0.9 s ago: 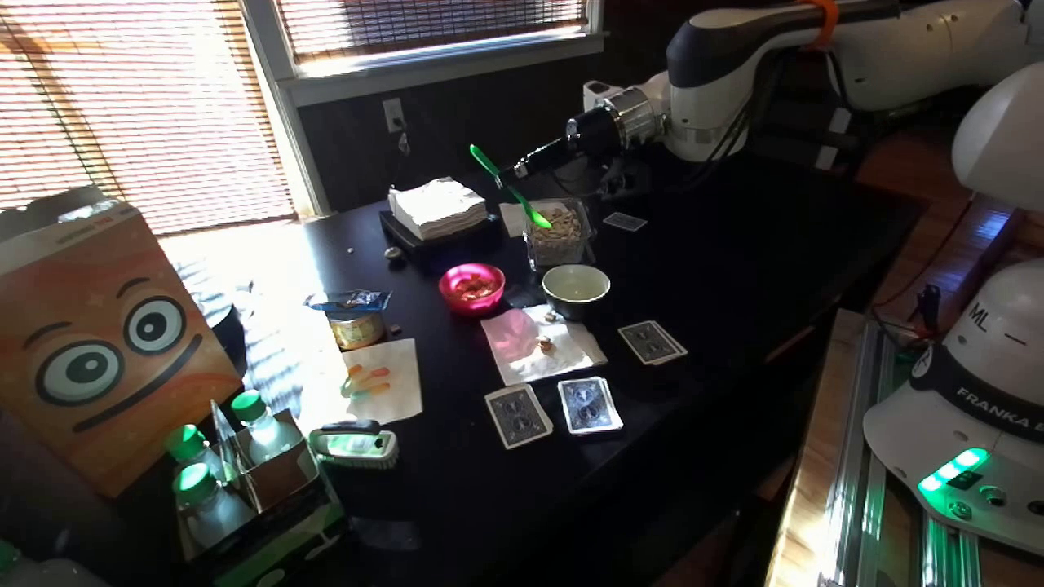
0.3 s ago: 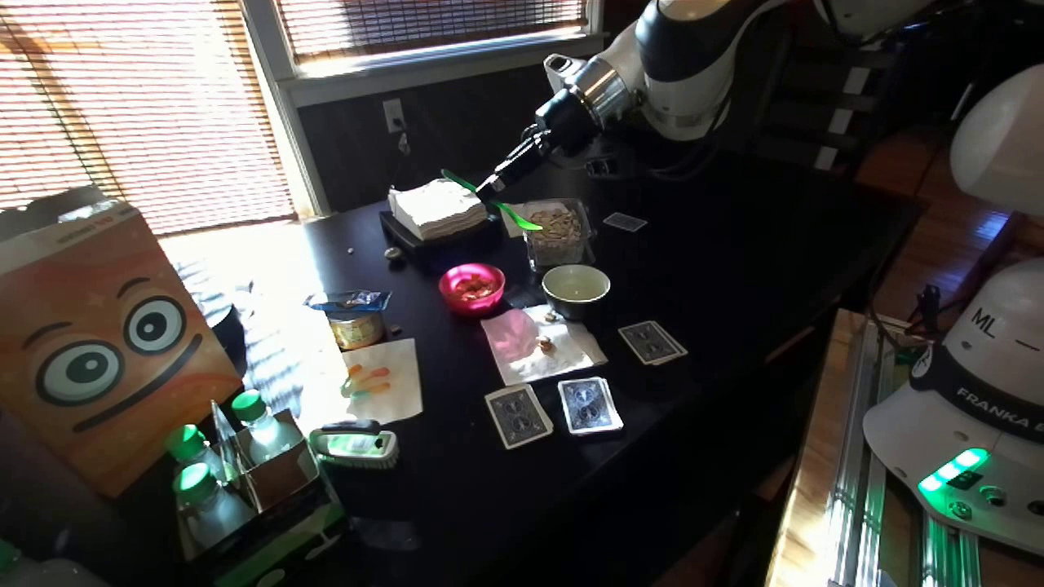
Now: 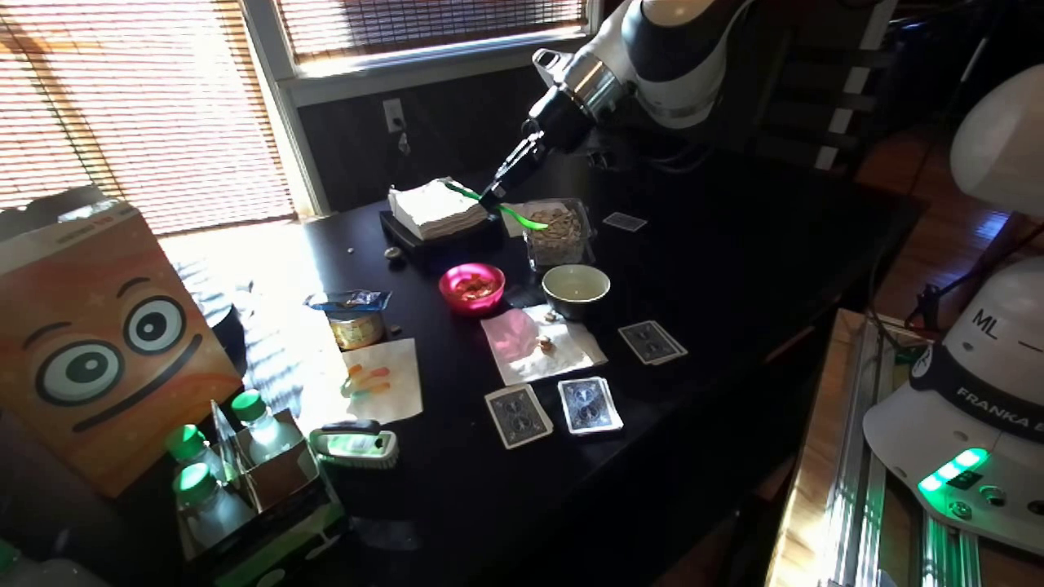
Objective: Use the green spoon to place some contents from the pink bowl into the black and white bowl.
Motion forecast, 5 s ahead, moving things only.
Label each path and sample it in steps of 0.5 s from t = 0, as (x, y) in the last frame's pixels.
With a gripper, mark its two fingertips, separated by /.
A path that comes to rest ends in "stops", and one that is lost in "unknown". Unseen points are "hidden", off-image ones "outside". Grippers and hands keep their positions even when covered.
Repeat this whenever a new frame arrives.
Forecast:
green plastic spoon: (498, 205) (513, 216) (524, 223) (524, 238) (522, 244) (514, 252) (513, 258) (512, 264) (511, 267) stops
gripper: (484, 205)/(484, 207) (500, 215)/(500, 219) (514, 224)/(514, 228) (514, 239)/(514, 244) (514, 243)/(513, 248) (504, 251)/(503, 256) (503, 259)/(501, 264) (505, 261)/(503, 266) (507, 266)/(505, 271) (509, 258)/(503, 274) (498, 236)/(487, 261)

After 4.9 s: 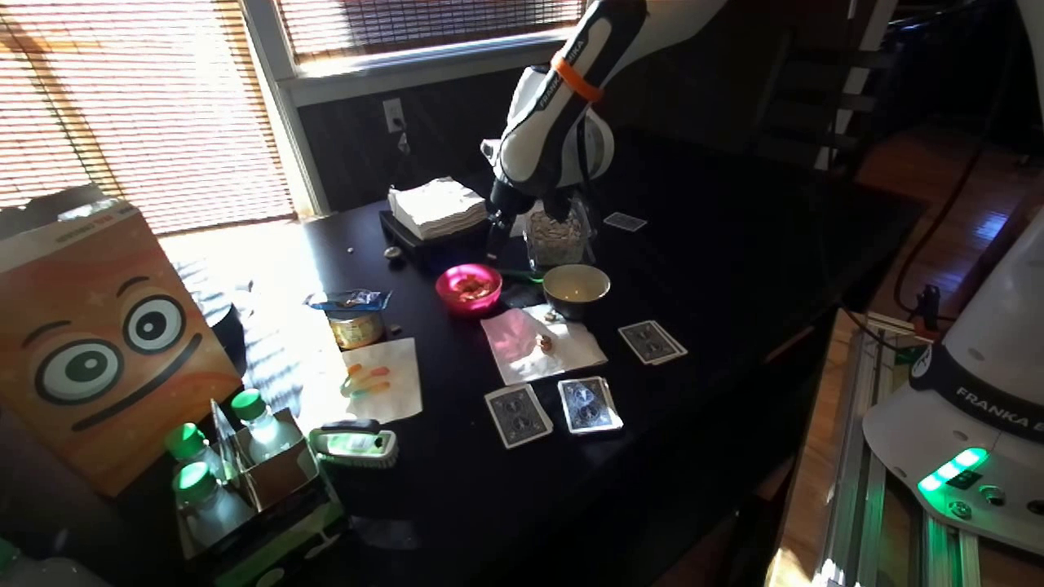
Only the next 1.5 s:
gripper: (500, 239)/(490, 263) (494, 208)/(481, 232) (520, 192)/(500, 212) (530, 187)/(506, 203)

